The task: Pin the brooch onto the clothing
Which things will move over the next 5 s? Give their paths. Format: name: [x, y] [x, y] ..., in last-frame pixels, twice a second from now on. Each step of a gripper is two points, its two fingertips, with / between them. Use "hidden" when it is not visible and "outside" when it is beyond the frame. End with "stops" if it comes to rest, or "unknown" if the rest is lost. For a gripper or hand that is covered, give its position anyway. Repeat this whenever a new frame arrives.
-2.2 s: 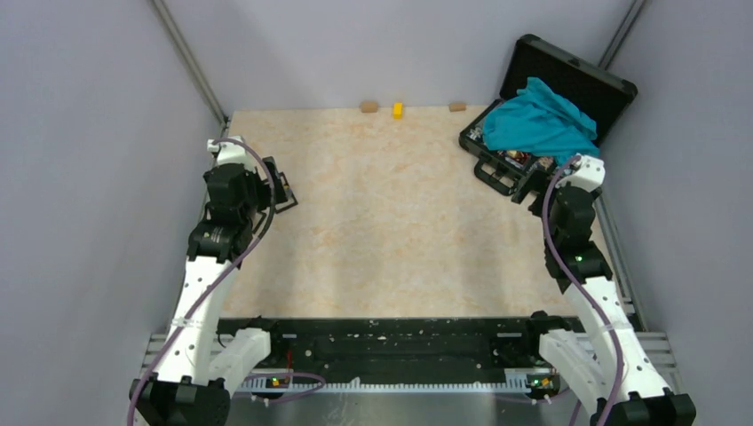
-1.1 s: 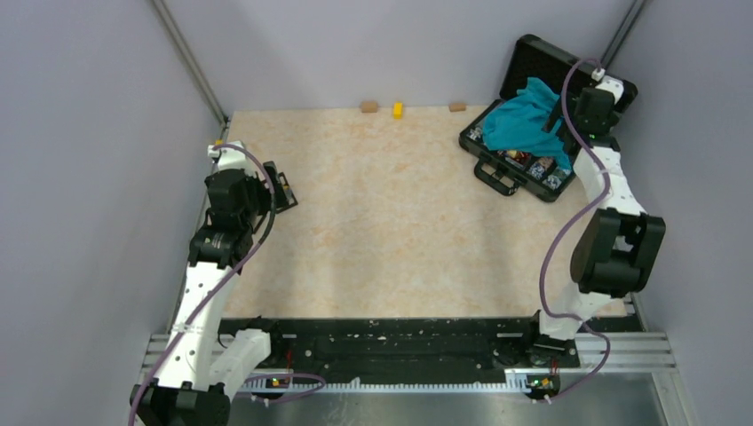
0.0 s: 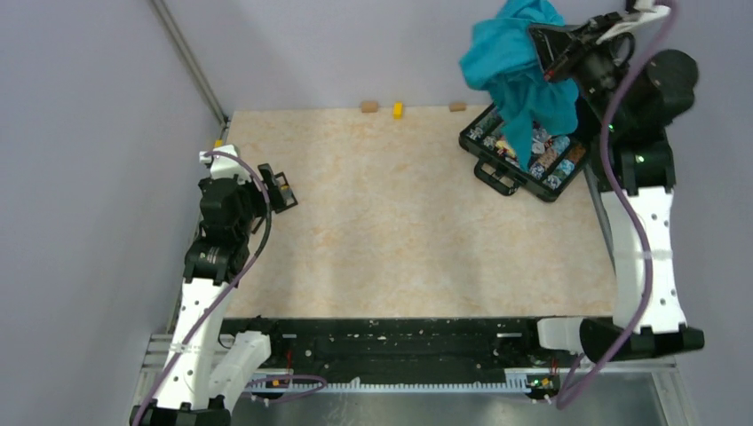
teal T-shirt: [520, 73] [444, 209] [424, 250] [415, 269] [415, 269] [415, 269] [415, 269] [415, 269] [417, 262] [415, 229] [440, 202]
robot's left gripper: [240, 192]/[276, 183] [245, 191]/[281, 183] [301, 209]/[330, 207] [345, 266]/[373, 269] [352, 281]/[373, 284] [348, 285]/[366, 286] [346, 282]/[368, 283] [354, 281]/[368, 282] [356, 275]/[356, 275] [320, 196]/[320, 196] [303, 162]/[303, 162]
robot's right gripper: [533, 24]/[533, 24] [498, 69]/[518, 67] [471, 190]/[494, 197] [435, 231]/[457, 232] [440, 231]/[457, 232] [446, 223]/[450, 223] [446, 220]/[446, 220] [446, 220]/[446, 220] [447, 206]/[447, 206] [485, 112]/[485, 112] [558, 74]/[558, 74]

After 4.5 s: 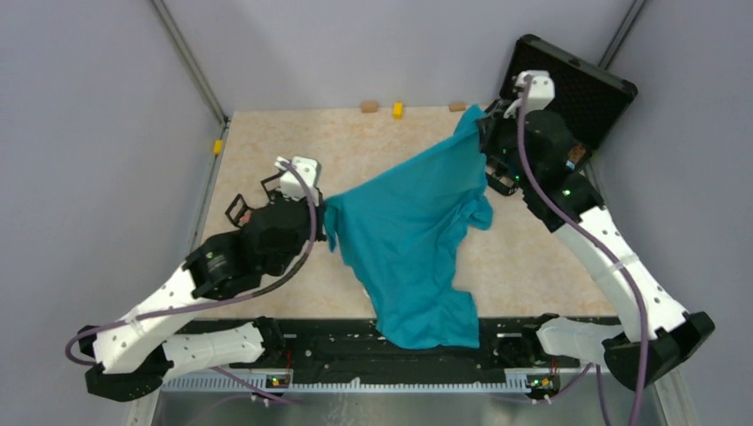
teal T-shirt: [413, 231] [439, 203] [449, 182] [436, 188] [432, 206] [432, 206] [432, 206] [432, 206] [432, 206] [428, 211] [421, 228]
robot's left gripper: [324, 203]/[324, 203] [302, 161]/[302, 161] [326, 137]/[326, 137] [319, 110]/[343, 111] [338, 176]/[360, 172] [330, 212]/[350, 208] [296, 200]/[320, 199] [291, 198]/[315, 198] [291, 196]/[315, 195] [290, 194]/[315, 193] [310, 219]/[332, 215]
robot's right gripper: [479, 120]/[479, 120] [554, 74]/[554, 74] [534, 59]/[534, 59] [476, 101]/[501, 103] [442, 159]/[463, 157] [388, 264]/[396, 258] [383, 281]/[388, 276] [383, 274]/[388, 271] [390, 273]/[390, 273] [367, 301]/[367, 301] [349, 333]/[358, 318]

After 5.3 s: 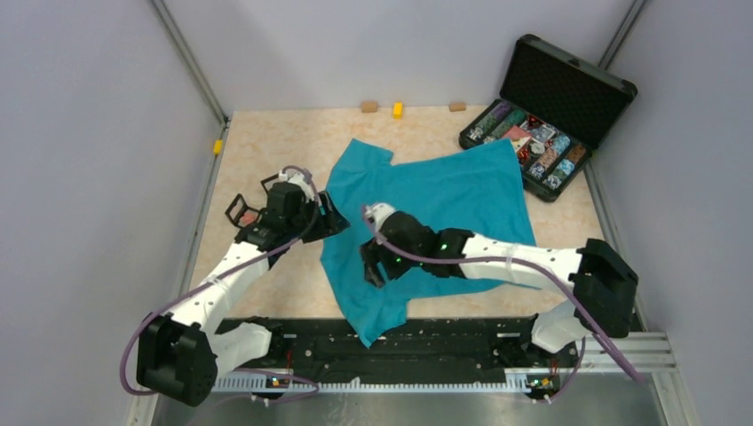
robot's left gripper: [330, 230]/[348, 224] [344, 232]/[361, 226] [345, 217]/[360, 211] [337, 210]/[358, 202] [313, 183]/[340, 180] [281, 199]/[305, 194] [282, 198]/[299, 194] [279, 195]/[294, 191] stops
robot's right gripper: [366, 278]/[384, 263] [422, 240]/[444, 236] [421, 229]/[442, 229] [418, 225]/[439, 226] [427, 203]/[449, 199] [434, 214]/[456, 205] [431, 218]/[453, 208] [428, 222]/[447, 210] [425, 224]/[444, 212] stops

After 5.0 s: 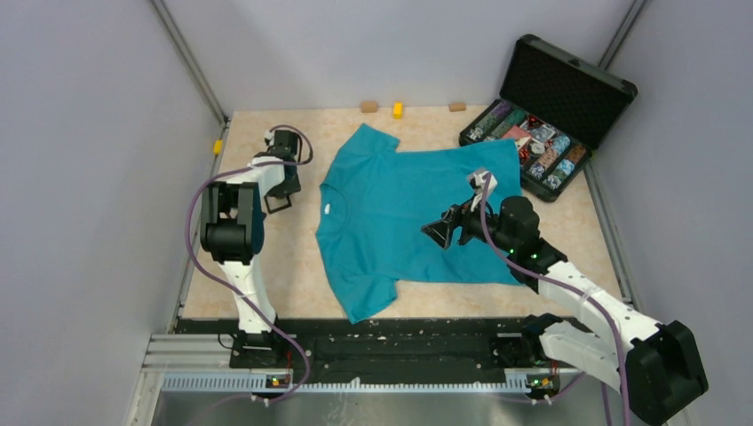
round brooch: hidden hidden hidden hidden hidden [385, 242] [389, 252] [389, 253] [388, 245] [399, 213] [398, 208]
robot's left gripper: [276, 195]/[288, 193] [277, 198]/[283, 197] [276, 194]/[277, 193] [273, 192]/[273, 192] [323, 207]/[323, 207] [371, 234]/[371, 234] [381, 252]/[381, 252] [381, 252]/[381, 252] [379, 240]/[384, 250] [383, 218]/[389, 228] [393, 210]/[396, 215]
robot's right gripper: [423, 226]/[441, 214] [423, 226]/[441, 214] [422, 227]/[440, 215] [422, 228]/[440, 216] [416, 231]/[429, 220] [397, 238]/[402, 225] [389, 244]/[389, 237] [386, 247]/[386, 245] [384, 238]/[384, 238] [402, 205]/[402, 205] [401, 200]/[401, 200]

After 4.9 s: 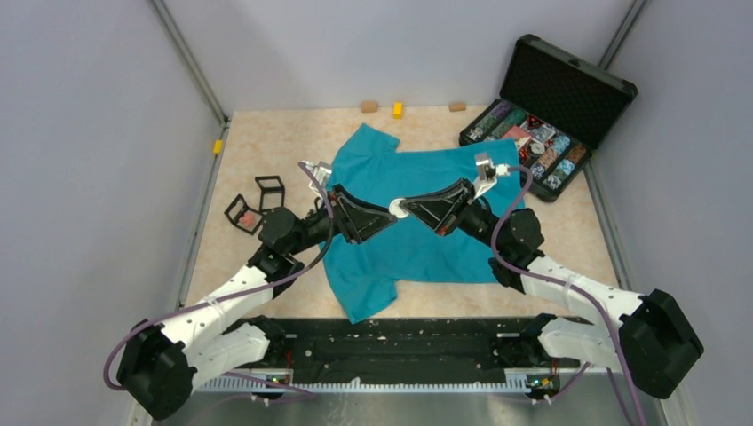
round brooch: [398, 208] [398, 208] [398, 209] [398, 210] [398, 211] [399, 211] [383, 202] [346, 194] [324, 200] [316, 201] [321, 205]
robot's left gripper: [392, 210]/[396, 216] [395, 210]/[395, 210] [394, 211]/[394, 211] [394, 211]/[394, 211] [395, 213]/[395, 213] [396, 214]/[396, 214] [388, 209]/[388, 209] [347, 202]/[347, 202] [324, 205]/[324, 205] [316, 206]/[316, 206] [317, 206]/[317, 206]
robot's right gripper: [401, 200]/[401, 200] [399, 201]/[399, 201] [398, 207]/[399, 203] [399, 206]/[399, 204] [400, 205]/[400, 205] [401, 208]/[402, 207] [410, 213]/[419, 203] [412, 233]/[426, 228] [374, 254]/[386, 249] [357, 253]/[366, 249] [363, 252]/[363, 252]

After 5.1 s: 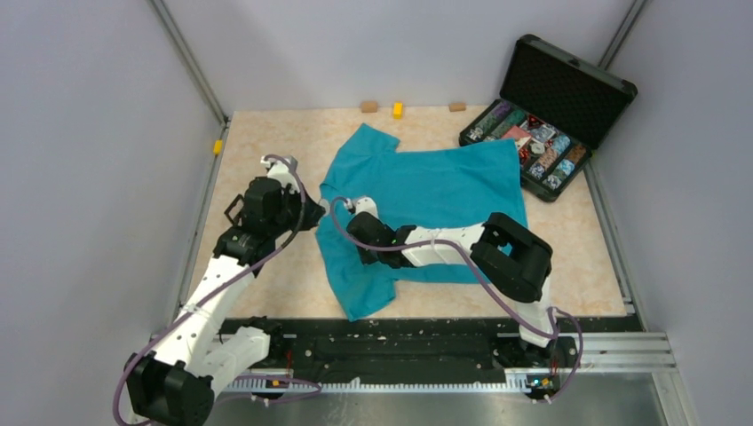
teal T-shirt: [415, 218] [415, 219] [415, 220] [415, 222] [414, 223] [414, 225] [413, 226] [413, 227] [413, 228] [413, 230] [420, 234]
round brooch: [324, 206] [337, 236] [344, 247] [346, 249] [348, 249] hidden hidden hidden hidden [351, 244] [360, 245]
robot's left gripper: [323, 210]/[323, 210] [342, 246]/[342, 246] [346, 252]/[346, 252] [348, 249]/[348, 249] [349, 251]/[349, 251] [351, 250]/[351, 250] [351, 249]/[351, 249] [351, 249]/[351, 249] [350, 248]/[350, 248] [351, 245]/[351, 245] [359, 247]/[359, 247]
robot's right gripper: [363, 252]/[363, 252] [364, 255]/[364, 255] [363, 252]/[363, 252] [359, 253]/[359, 253] [360, 252]/[360, 252] [359, 252]/[359, 252] [357, 259]/[357, 259] [354, 261]/[354, 261] [354, 263]/[354, 263] [367, 251]/[374, 247] [374, 261]/[380, 254]

